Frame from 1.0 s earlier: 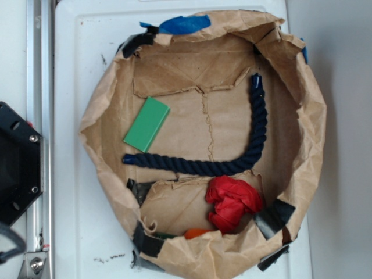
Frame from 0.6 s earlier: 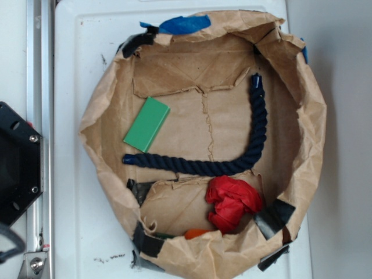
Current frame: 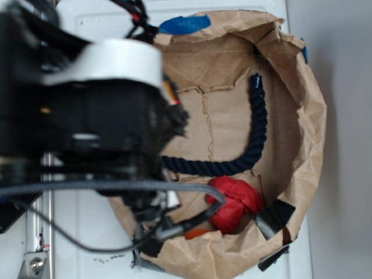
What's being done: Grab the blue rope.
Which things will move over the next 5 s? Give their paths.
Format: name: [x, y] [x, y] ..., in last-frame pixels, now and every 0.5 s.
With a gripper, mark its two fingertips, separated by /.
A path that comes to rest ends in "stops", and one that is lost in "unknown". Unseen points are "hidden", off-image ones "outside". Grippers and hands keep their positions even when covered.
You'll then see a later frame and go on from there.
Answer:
dark blue rope: [220, 150] [220, 150] [220, 150] [220, 150] [220, 150] [220, 150] [224, 150] [227, 145] [220, 143] [211, 140] [201, 129]
crumpled red paper: [233, 202] [233, 202] [233, 202] [233, 202] [233, 202] [233, 201] [234, 198] [234, 197] [234, 197] [227, 200] [219, 203]
black robot gripper: [148, 108]/[148, 151] [163, 106]/[163, 149] [173, 103]/[173, 143] [200, 104]/[200, 139] [236, 93]/[236, 129] [247, 110]/[248, 146] [263, 110]/[266, 142] [264, 118]/[267, 136] [252, 126]/[255, 142] [237, 124]/[239, 140] [214, 110]/[217, 128]

